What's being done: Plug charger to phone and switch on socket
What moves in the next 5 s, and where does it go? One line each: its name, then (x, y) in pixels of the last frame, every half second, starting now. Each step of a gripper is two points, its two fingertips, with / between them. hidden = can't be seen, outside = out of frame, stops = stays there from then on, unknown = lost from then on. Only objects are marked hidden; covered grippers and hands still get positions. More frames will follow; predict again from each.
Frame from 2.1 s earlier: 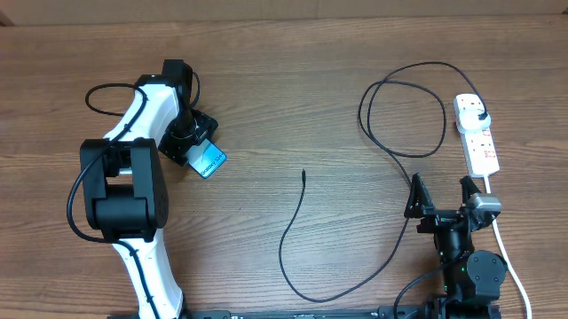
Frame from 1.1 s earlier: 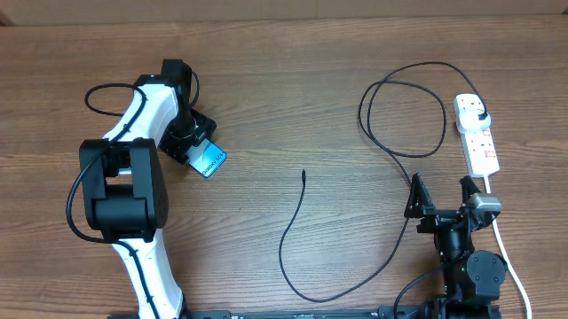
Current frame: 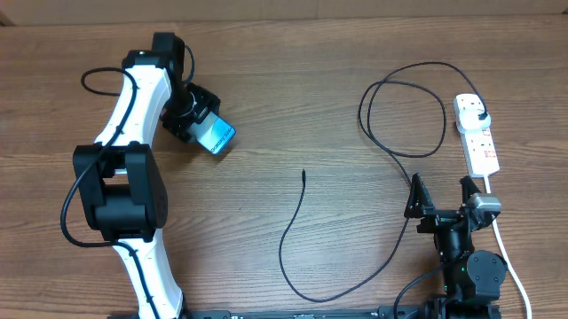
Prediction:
blue-screen smartphone: (205, 127) (242, 100) (260, 91) (265, 88) (265, 88) (263, 88) (259, 90) (256, 93) (256, 96) (257, 99) (275, 106)
robot's left gripper: (197, 139)/(215, 115) (243, 110)/(254, 81) (262, 98)/(263, 63) (262, 97)/(263, 61) (262, 97)/(263, 61) (262, 97)/(263, 61) (258, 101)/(262, 67) (255, 102)/(261, 70) (254, 102)/(261, 71) (247, 106)/(257, 76) (285, 116)/(300, 88)
robot's right gripper: (417, 177)/(462, 178) (417, 177)/(462, 178) (417, 177)/(462, 178) (417, 177)/(462, 178) (417, 177)/(462, 178) (417, 177)/(462, 178) (417, 177)/(462, 178) (416, 177)/(459, 178) (415, 143)/(457, 147) (366, 104)/(380, 116) (323, 116)/(346, 132)

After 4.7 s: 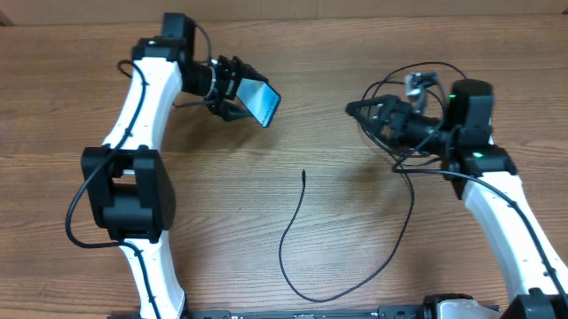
blue-screen smartphone: (257, 100) (284, 109) (311, 118) (329, 124) (334, 127) (334, 127) (328, 92) (323, 76) (321, 77) stops
robot's left gripper: (255, 110)/(267, 81) (297, 120)/(312, 92) (322, 131)/(338, 102) (332, 139)/(347, 110) (333, 138)/(348, 110) (330, 142)/(350, 102) (296, 94)/(319, 53) (286, 80)/(307, 38) (298, 85)/(321, 45) (306, 74)/(313, 61) (309, 67)/(311, 63)
robot's right gripper: (344, 111)/(361, 124) (323, 115)/(348, 131) (326, 121)/(348, 137) (334, 125)/(345, 132) (342, 129)/(342, 129) (341, 128)/(341, 128) (337, 96)/(337, 96) (331, 81)/(331, 81) (324, 84)/(324, 84) stops

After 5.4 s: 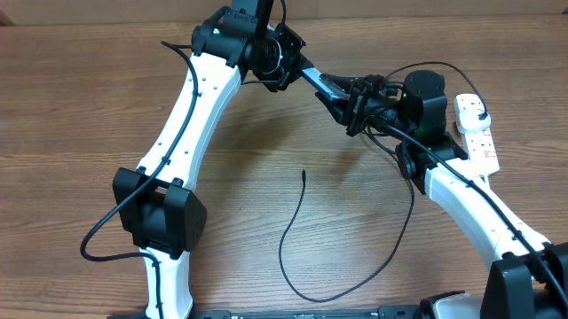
blue-screen smartphone: (315, 78) (284, 66) (239, 55) (222, 51) (222, 51) (222, 51) (222, 51) (222, 51) (222, 47) (221, 35) (224, 27)
black charging cable: (382, 167) (382, 167) (382, 167) (382, 167) (382, 167) (382, 167) (382, 167) (381, 167) (377, 162) (367, 152) (360, 144)
robot's left gripper: (308, 66)/(309, 65) (274, 51)/(274, 50) (229, 32)/(229, 32) (224, 30)/(225, 30) (224, 30)/(224, 30) (224, 30)/(224, 30) (224, 31)/(224, 30) (224, 31)/(224, 31) (224, 29)/(224, 29) (223, 5)/(223, 5) outside
robot's right gripper: (322, 80)/(318, 93) (324, 64)/(315, 108) (313, 95)/(329, 123) (298, 143)/(337, 154) (293, 171)/(332, 177) (285, 183)/(322, 185) (298, 182)/(313, 183) (306, 184)/(306, 184) (283, 175)/(283, 175) (256, 131)/(256, 131) (247, 95)/(247, 95)

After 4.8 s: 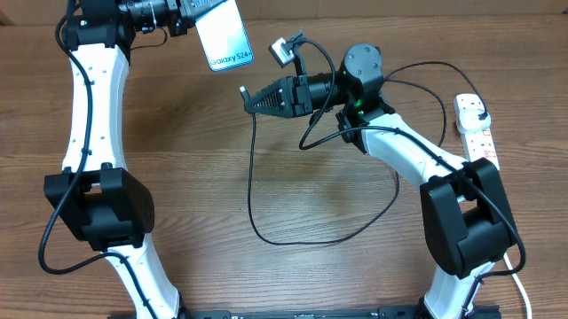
blue-screen smartphone: (220, 27) (230, 27) (232, 25) (232, 25) (235, 26) (240, 30) (229, 28) (223, 34) (240, 60) (275, 96) (289, 107)
black charging cable: (362, 146) (356, 141) (356, 141) (356, 141) (356, 141) (356, 141) (353, 140) (352, 142) (355, 148) (361, 156) (365, 158)
robot's left gripper: outside outside outside outside outside outside outside outside (253, 43)/(253, 43) (287, 83)/(287, 83) (296, 94)/(296, 94)
robot's right gripper: (248, 104)/(248, 104) (246, 86)/(246, 86) (246, 85)/(246, 85) (249, 82)/(249, 82) (251, 79)/(251, 79) (251, 79)/(251, 79) (255, 59)/(255, 74) (297, 95)/(314, 123) (353, 94)/(385, 117) (359, 99)/(392, 123) (359, 100)/(393, 123)

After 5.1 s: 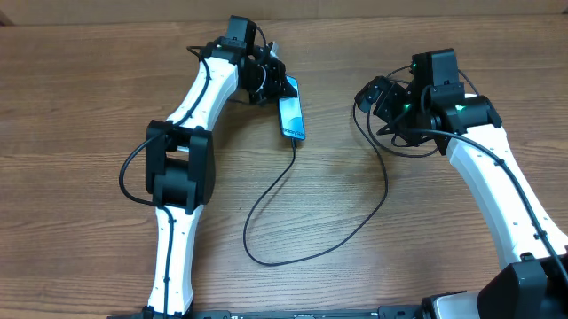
blue-screen smartphone: (290, 108) (292, 122) (292, 124) (292, 125) (293, 127) stops
robot's left gripper: (295, 93)/(295, 93) (294, 108)/(295, 108) (292, 111)/(297, 109) (290, 113)/(299, 108) (280, 117)/(297, 109) (269, 119)/(295, 109) (239, 78)/(277, 79) (227, 66)/(268, 70) (222, 64)/(270, 69) stops
robot's right gripper: (359, 100)/(393, 123) (359, 100)/(393, 123) (359, 100)/(393, 123) (359, 100)/(393, 123) (359, 100)/(393, 123) (359, 104)/(394, 127) (362, 104)/(395, 128) (494, 96)/(509, 131) (520, 94)/(542, 126) (471, 102)/(493, 128) (468, 107)/(491, 131)

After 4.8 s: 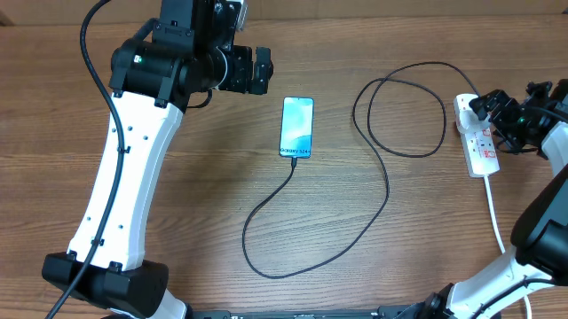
robot's right gripper: (473, 104)/(497, 129) (466, 106)/(489, 129) (463, 106)/(487, 129) (463, 106)/(487, 129) (461, 106)/(485, 128) (463, 106)/(486, 130) (468, 108)/(494, 130) (463, 106)/(489, 127) (463, 108)/(489, 130) stops

